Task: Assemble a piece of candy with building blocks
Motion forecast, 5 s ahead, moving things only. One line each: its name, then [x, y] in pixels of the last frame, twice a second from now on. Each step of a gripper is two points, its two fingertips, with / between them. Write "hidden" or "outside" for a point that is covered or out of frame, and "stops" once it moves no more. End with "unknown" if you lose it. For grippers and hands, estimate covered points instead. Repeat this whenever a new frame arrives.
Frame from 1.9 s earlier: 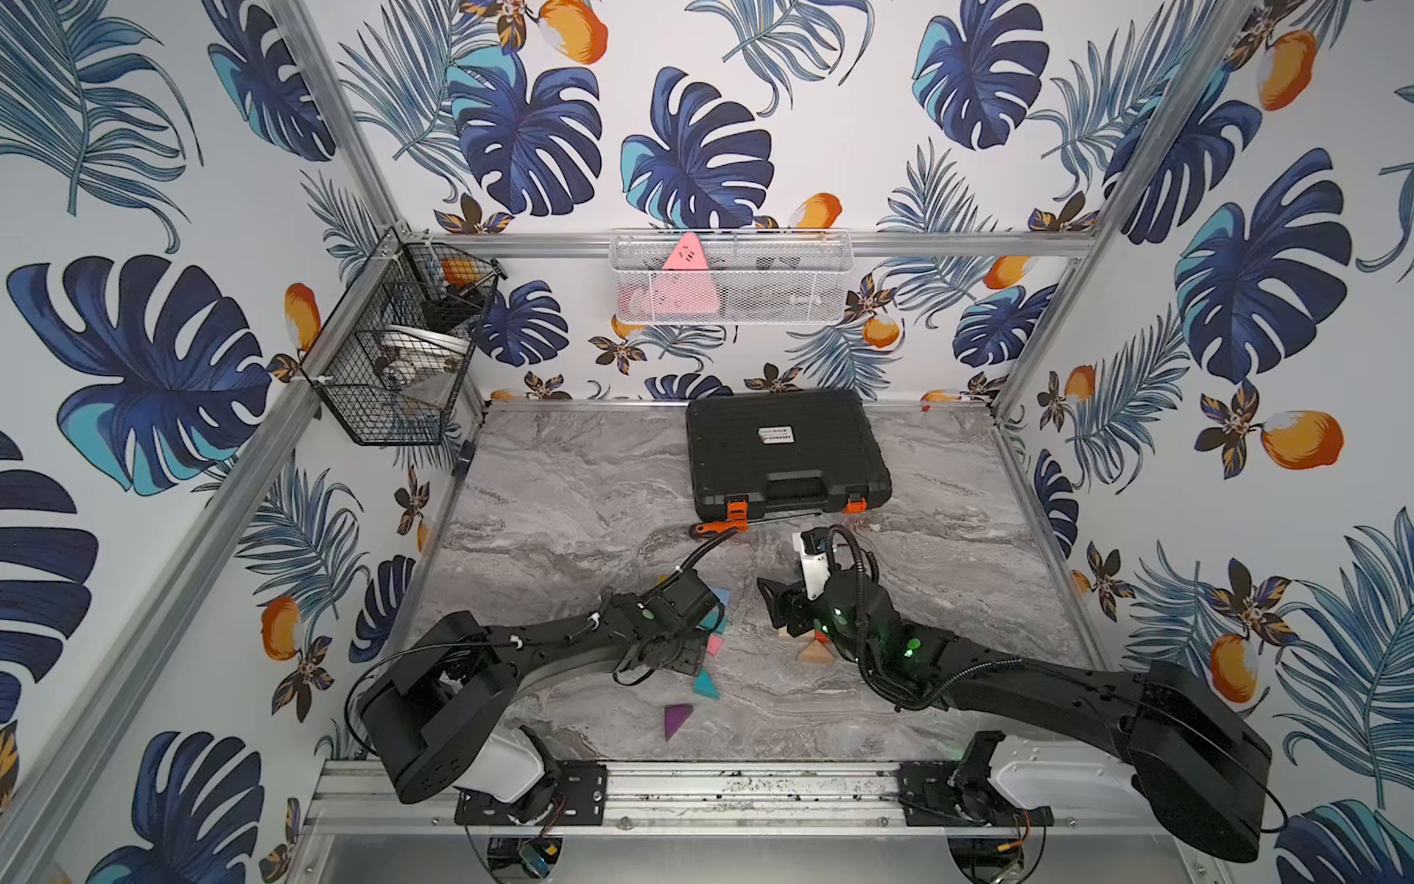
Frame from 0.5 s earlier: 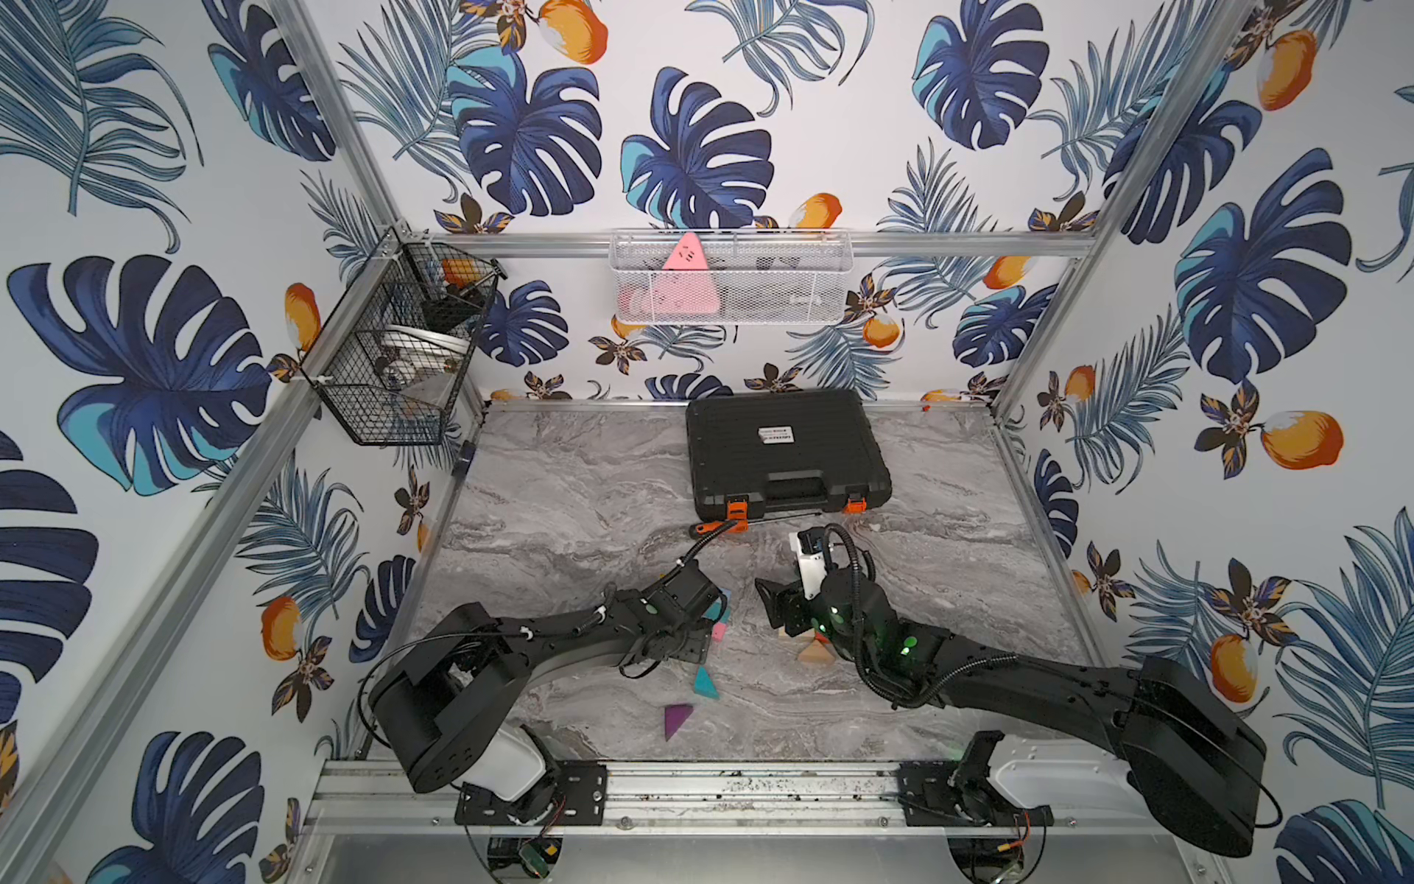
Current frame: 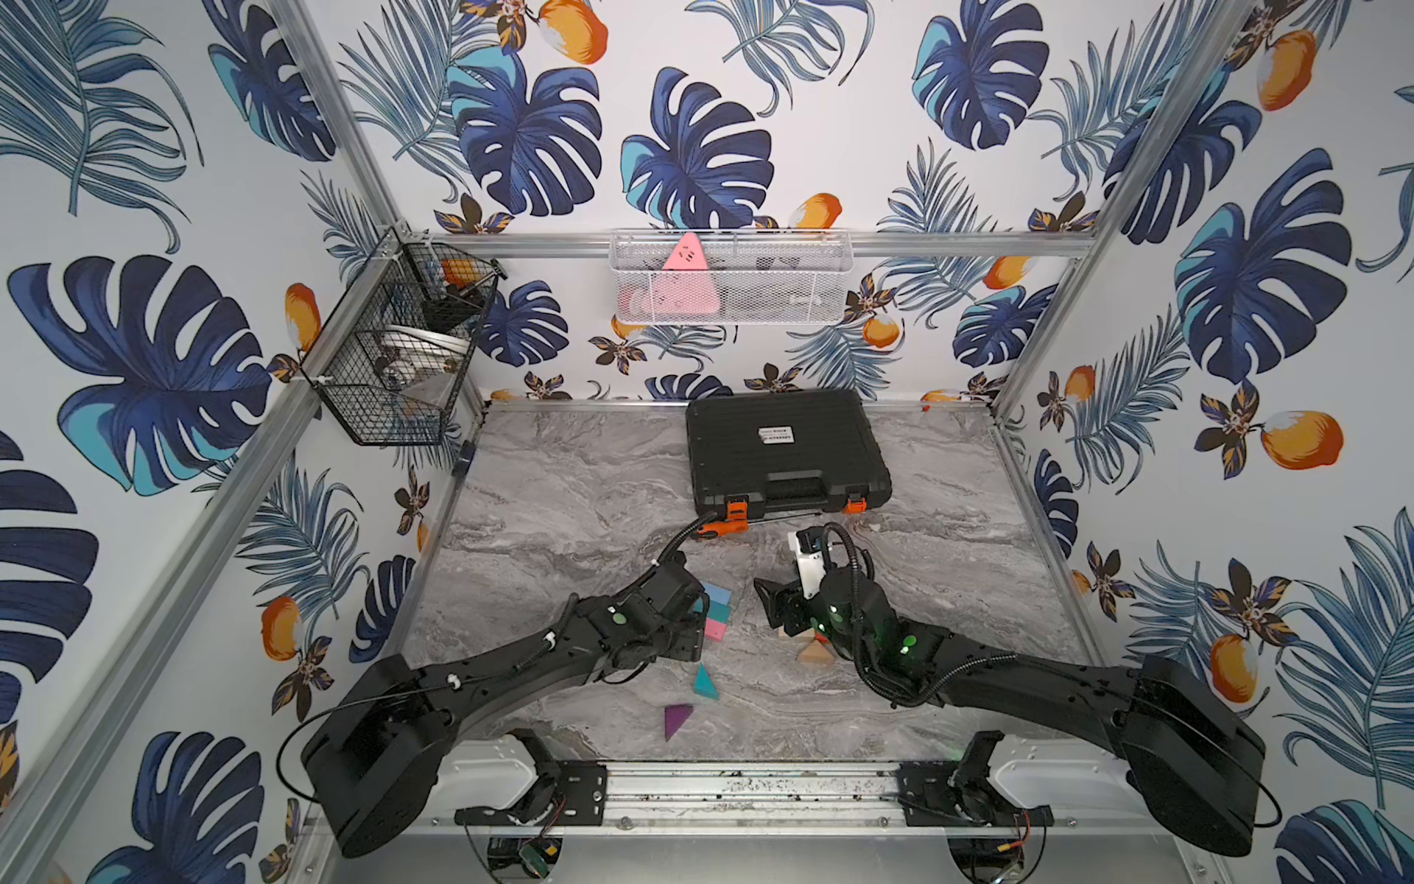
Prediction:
robot's left gripper: [660, 624]/[700, 632] [630, 608]/[664, 606] [624, 598]/[641, 595] [630, 605]/[646, 602] [630, 608]/[648, 604] [630, 623]/[645, 618] [659, 637]/[670, 634] [657, 628]/[670, 625] [650, 635]/[663, 633] [655, 634]/[668, 632] [662, 648]/[674, 646]
robot's right gripper: [756, 580]/[794, 565] [726, 582]/[756, 566] [728, 615]/[736, 604] [733, 629]/[739, 621] [733, 636]/[738, 628] [732, 635]/[738, 627] [733, 635]/[739, 626] [732, 635]/[738, 626] [728, 624]/[733, 615] [727, 617]/[732, 609] [736, 612]/[741, 604]

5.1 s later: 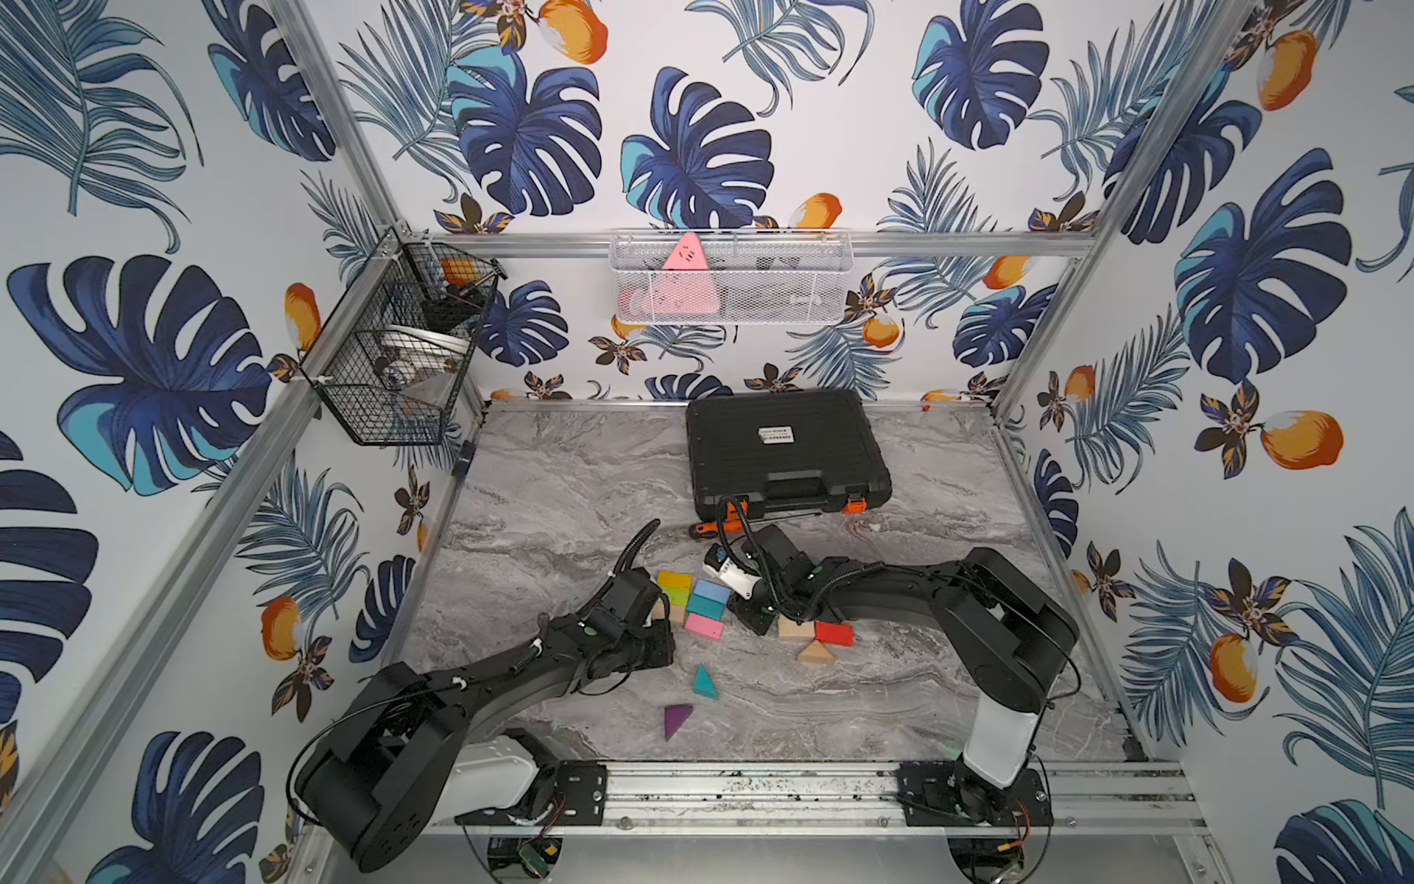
robot's left gripper: [662, 647]/[675, 645] [659, 643]/[672, 642] [653, 644]/[666, 643] [654, 643]/[667, 642] [655, 642]/[668, 641] [662, 648]/[675, 647] [680, 645]/[691, 643] [680, 639]/[691, 637] [654, 606]/[675, 604] [614, 600]/[640, 597] [610, 604]/[637, 602]
robot's right gripper: [731, 608]/[736, 600] [736, 610]/[741, 602] [738, 637]/[743, 628] [725, 644]/[730, 636] [720, 641]/[725, 633] [722, 639]/[727, 630] [719, 636]/[725, 627] [718, 634]/[724, 625] [722, 621]/[742, 596] [695, 668]/[726, 647] [683, 686]/[711, 669]

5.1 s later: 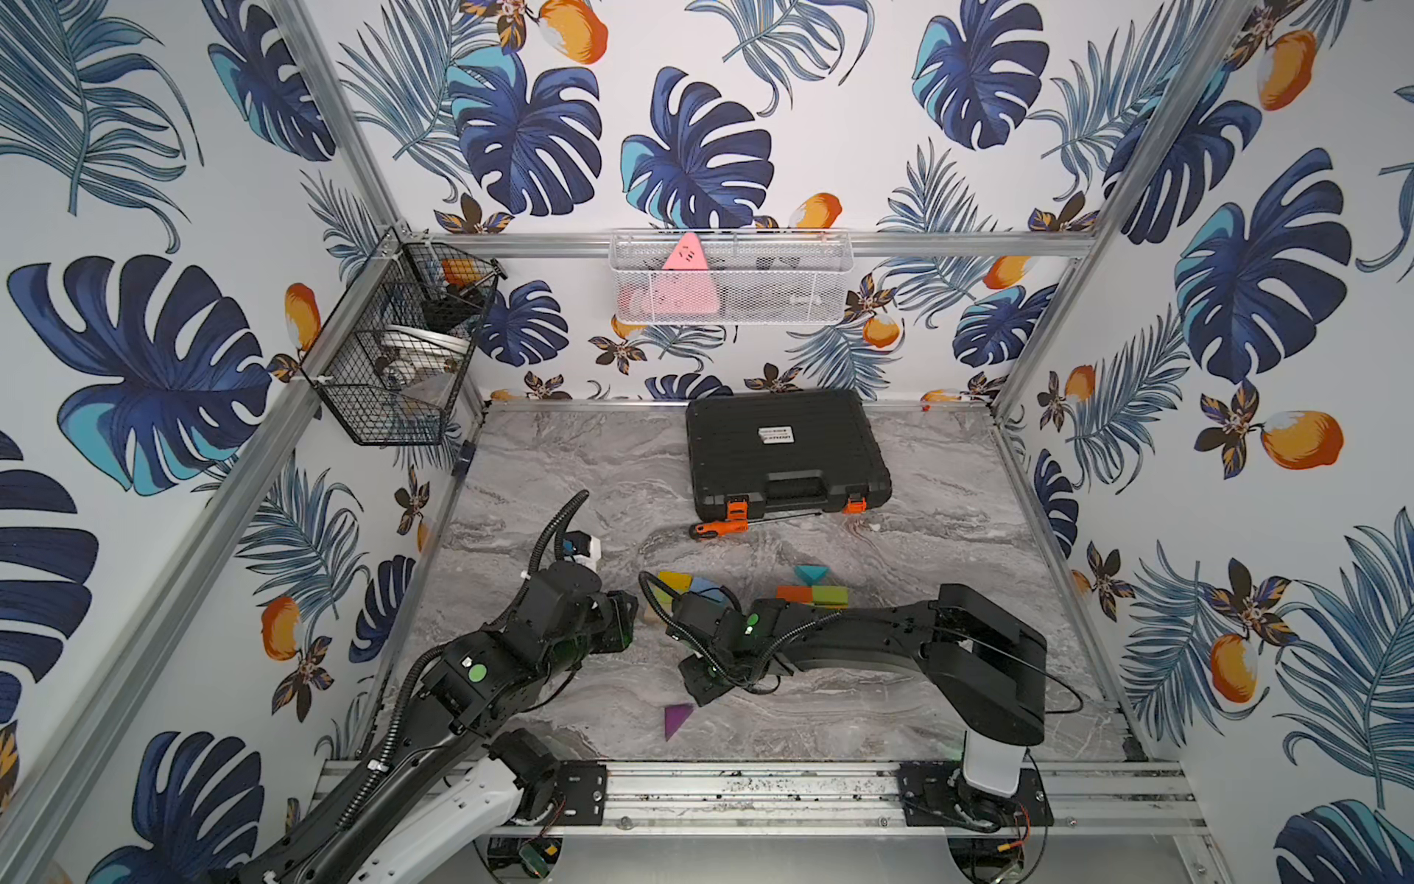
robot's left gripper: [610, 604]/[637, 602] [611, 605]/[638, 603] [612, 606]/[639, 604] [613, 607]/[640, 605] [612, 607]/[639, 606] [612, 608]/[640, 607] [612, 608]/[640, 606] [611, 606]/[629, 602] [626, 580]/[637, 576] [635, 580]/[645, 577] [642, 572]/[653, 569]
robot's right gripper: [688, 687]/[712, 671] [697, 683]/[712, 674] [711, 580]/[722, 570] [698, 556]/[705, 545] [692, 563]/[698, 552] [688, 571]/[698, 554] [683, 568]/[695, 548] [688, 553]/[704, 534] [698, 538]/[716, 523] stops

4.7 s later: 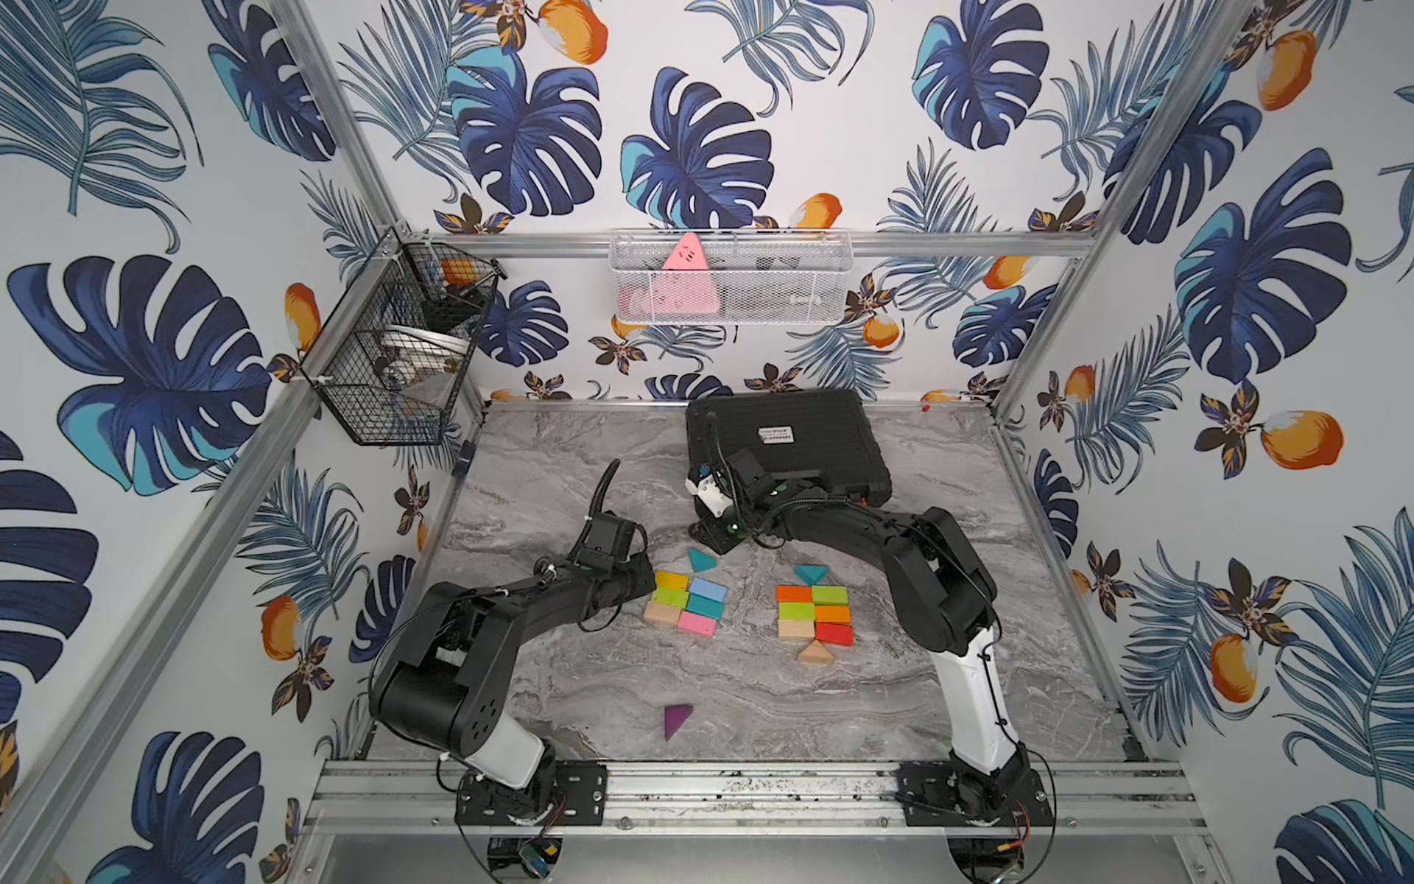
robot's left gripper: [637, 579]/[648, 575] [642, 573]/[653, 569] [643, 574]/[654, 571] [646, 573]/[656, 569] [645, 573]/[656, 569] [645, 573]/[656, 569] [645, 573]/[655, 570] [639, 574]/[650, 570] [646, 548]/[657, 544] [660, 542]/[670, 539] [666, 547]/[676, 544]

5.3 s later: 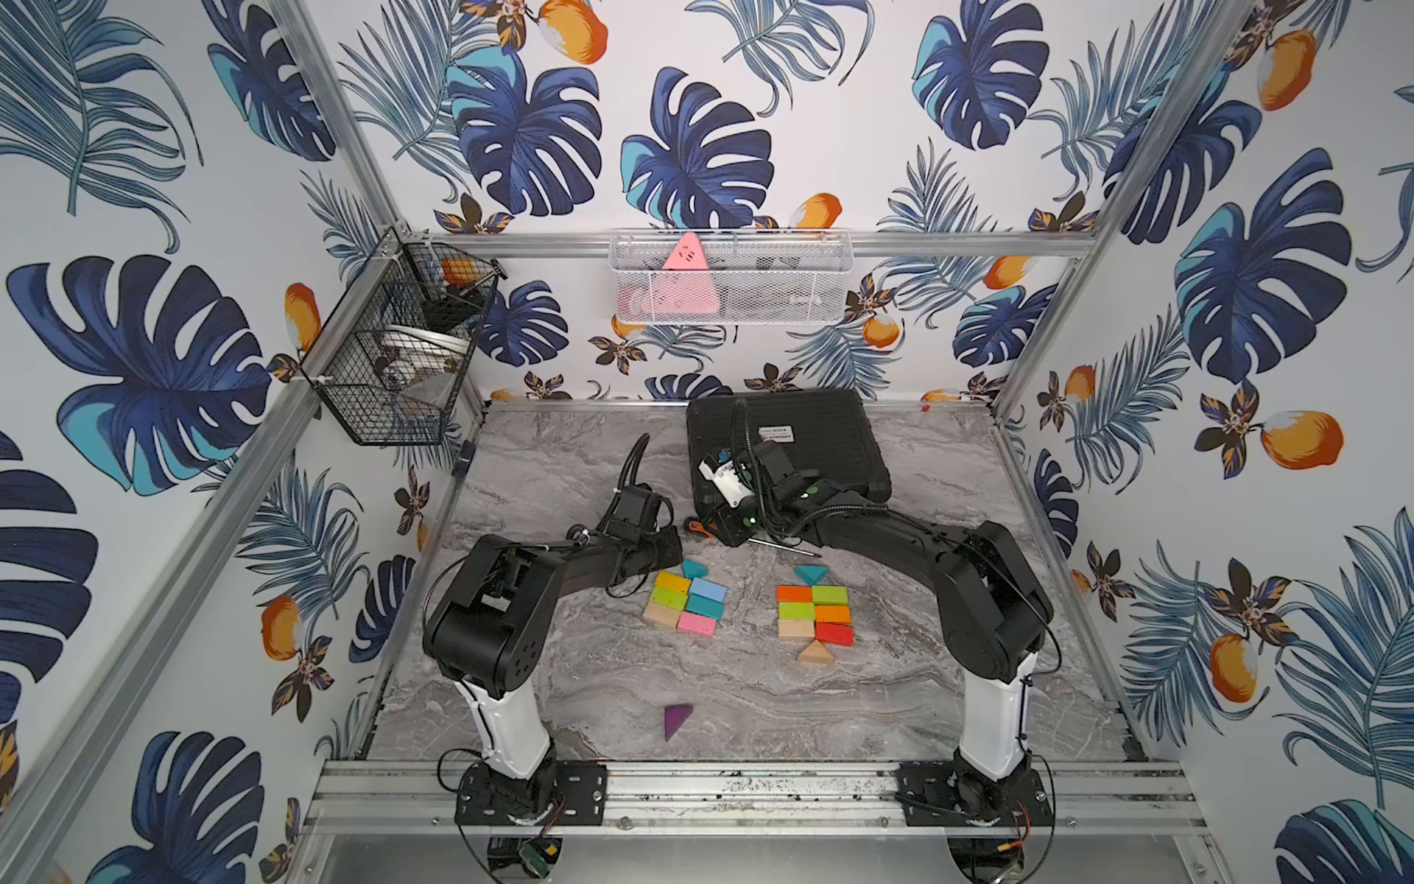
purple triangular block: [676, 718] [676, 718] [676, 718] [676, 718] [676, 718] [676, 718] [675, 718] [673, 719] [669, 720] [667, 676] [663, 636]
robot's left gripper: [669, 550]/[679, 548] [672, 555]/[682, 553] [666, 557]/[676, 555] [612, 511]/[650, 499] [514, 581]/[566, 568] stops
robot's right gripper: [703, 525]/[720, 514] [702, 528]/[719, 516] [702, 528]/[719, 517] [697, 593]/[716, 562] [704, 757]/[696, 702] [688, 748]/[679, 695] [674, 731]/[665, 684] [671, 728]/[664, 695] [667, 727]/[662, 704] [665, 683]/[666, 665] [658, 642]/[663, 625]

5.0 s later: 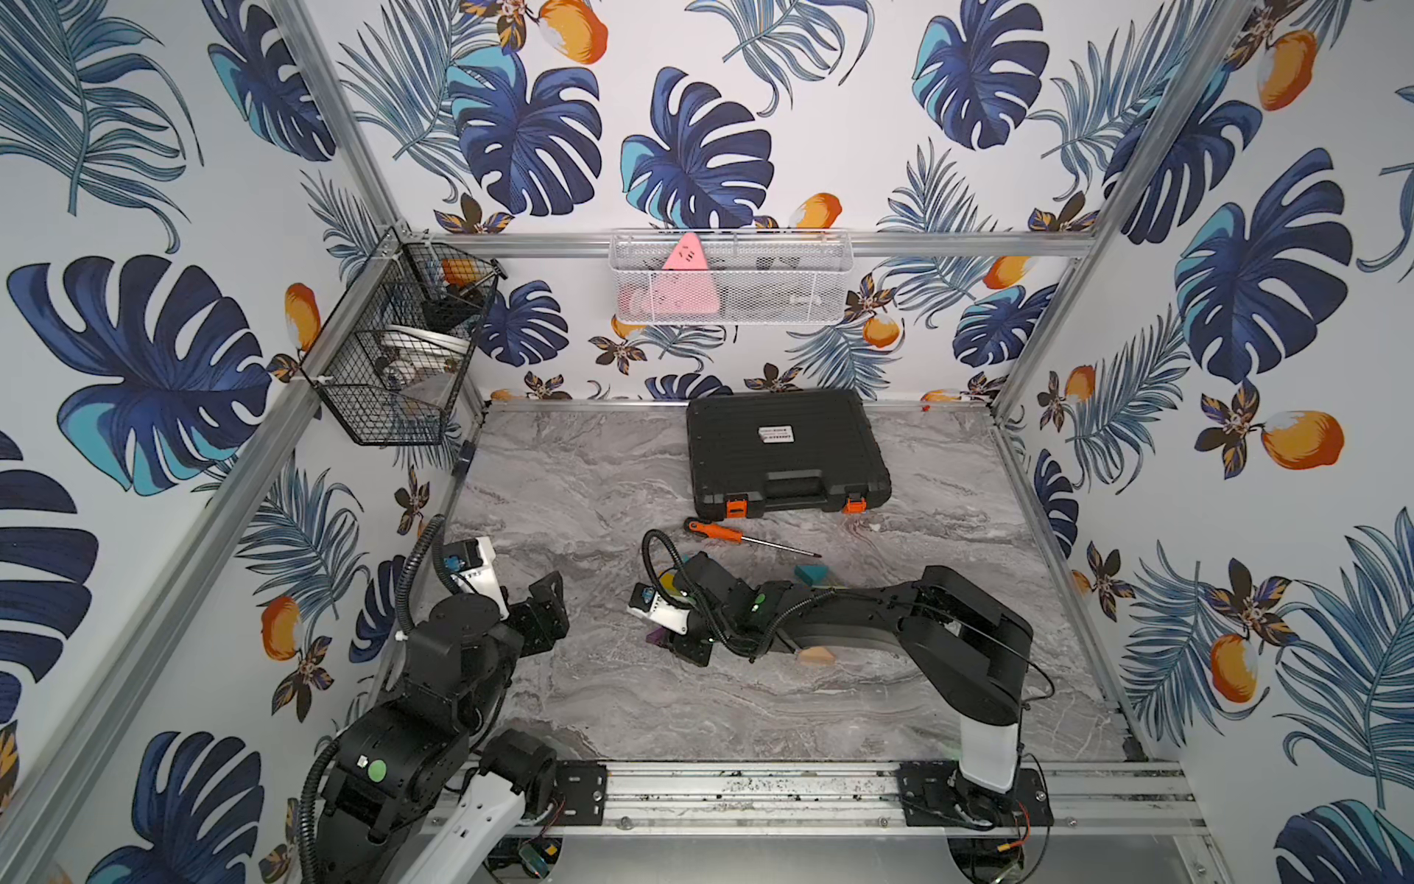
robot's left gripper: [508, 589]/[560, 576] [509, 589]/[561, 575] [510, 587]/[562, 574] [510, 587]/[562, 574] [512, 587]/[564, 574] [512, 586]/[564, 573] [514, 586]/[565, 574] [514, 587]/[566, 574] [506, 581]/[567, 555] [529, 575]/[582, 550] [550, 553]/[605, 551]
robot's right gripper: [658, 642]/[663, 625] [660, 644]/[666, 627] [662, 648]/[669, 628] [662, 647]/[670, 625] [665, 650]/[671, 632] [667, 643]/[673, 625] [667, 643]/[676, 621] [656, 628]/[669, 597] [737, 542]/[773, 513] [834, 544]/[884, 540] [906, 533]/[960, 545]

